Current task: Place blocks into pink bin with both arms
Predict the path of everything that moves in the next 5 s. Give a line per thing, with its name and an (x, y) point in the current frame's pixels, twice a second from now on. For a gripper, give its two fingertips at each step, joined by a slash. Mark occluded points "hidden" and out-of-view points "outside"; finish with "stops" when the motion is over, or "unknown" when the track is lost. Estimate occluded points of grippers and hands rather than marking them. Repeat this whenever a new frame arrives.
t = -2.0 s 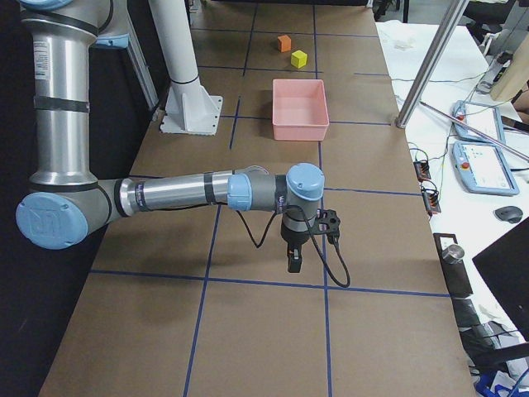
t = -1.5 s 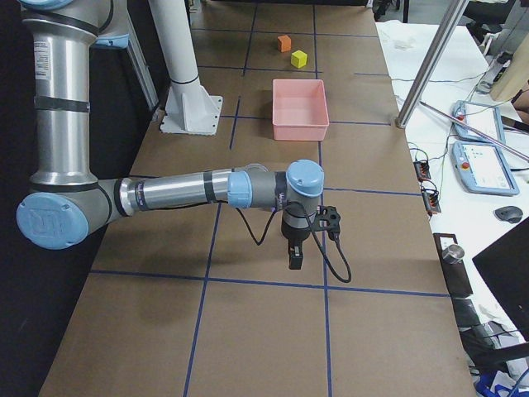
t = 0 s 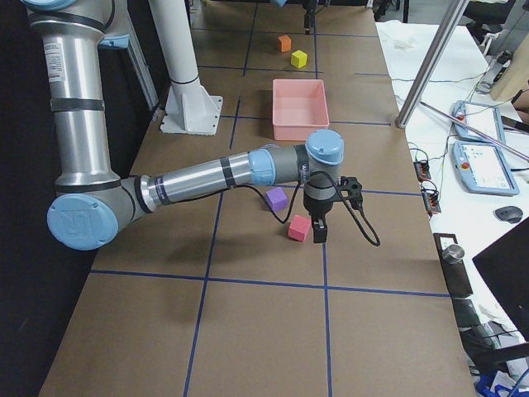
yellow block: (299, 59) (299, 59) (299, 59) (299, 59) (298, 60) (298, 61) (300, 54) (301, 67) (302, 80) (301, 93) (301, 105)
robot's left gripper: (311, 25)/(307, 33) (311, 37)/(303, 44) (309, 41)/(298, 47) (306, 47)/(296, 53) (303, 53)/(293, 58) (299, 60)/(292, 64) (301, 49)/(296, 53) (298, 61)/(297, 67) (301, 80)/(302, 87) (298, 68)/(296, 79) (295, 56)/(292, 66)
robot's right gripper: (313, 215)/(317, 241) (313, 214)/(317, 240) (312, 215)/(317, 241) (312, 215)/(316, 241) (311, 216)/(315, 242) (311, 216)/(315, 242) (311, 216)/(315, 241) (310, 215)/(315, 241) (311, 211)/(316, 237) (309, 190)/(317, 213) (299, 169)/(307, 189)

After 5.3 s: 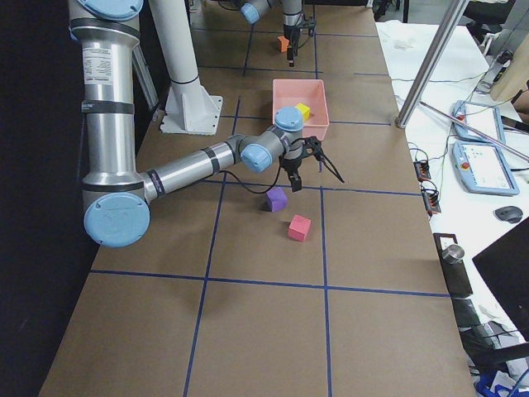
purple block: (276, 199) (276, 199) (277, 200) (284, 179) (290, 157) (293, 133) (295, 109) (289, 111) (285, 116) stops
robot's left gripper: (295, 55)/(292, 65) (295, 55)/(292, 65) (295, 55)/(292, 65) (296, 54)/(293, 65) (302, 38)/(299, 48) (309, 13)/(303, 23) (305, 8)/(298, 16) (302, 10)/(295, 17) (295, 10)/(289, 17) (289, 11)/(291, 18) (284, 24)/(289, 30)
robot's right gripper: (287, 171)/(294, 190) (276, 181)/(283, 200) (270, 188)/(277, 206) (271, 185)/(276, 197) (285, 146)/(289, 157) (292, 110)/(293, 121) (293, 97)/(292, 107) (291, 92)/(289, 104) (290, 92)/(290, 106) (297, 93)/(298, 108) (307, 99)/(309, 115)

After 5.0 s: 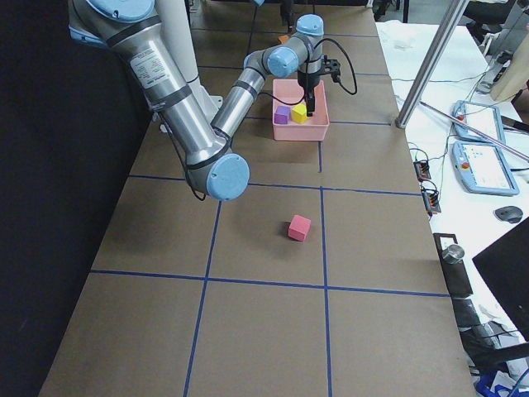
orange block: (284, 43) (284, 43) (285, 43) (286, 44) (286, 44) hidden hidden hidden (307, 98) stops
robot's left gripper: (284, 24)/(289, 30) (282, 32)/(287, 39) (282, 37)/(287, 44) (282, 42)/(285, 46) (291, 44)/(294, 48) (306, 52)/(308, 56) (310, 61)/(312, 69) (310, 59)/(312, 67) stops
robot's right gripper: (307, 99)/(309, 115) (309, 102)/(312, 119) (307, 104)/(310, 121) (306, 105)/(310, 121) (306, 107)/(309, 123) (309, 119)/(315, 136) (307, 147)/(316, 166) (295, 177)/(303, 197) (306, 189)/(302, 211) (311, 203)/(304, 223) (306, 212)/(299, 231)

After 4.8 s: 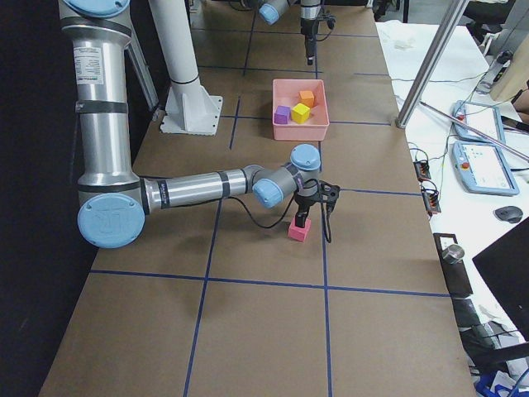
pinkish-red block: (299, 229) (301, 224) (302, 219) (305, 198) (308, 143) (300, 117) (293, 104) (285, 118) hidden hidden (283, 123)
robot's left gripper: (309, 57)/(310, 64) (309, 57)/(310, 64) (308, 57)/(310, 64) (305, 53)/(306, 61) (310, 35)/(307, 44) (316, 18)/(310, 26) (314, 15)/(308, 23) (315, 10)/(310, 17) outside outside outside
robot's right gripper: (308, 208)/(301, 228) (302, 217)/(295, 236) (300, 217)/(296, 230) (309, 182)/(306, 195) (307, 135)/(305, 146) (298, 102)/(296, 112) (294, 90)/(292, 103) (302, 93)/(301, 107) (316, 125)/(322, 142) (303, 182)/(313, 206) (269, 228)/(276, 255)

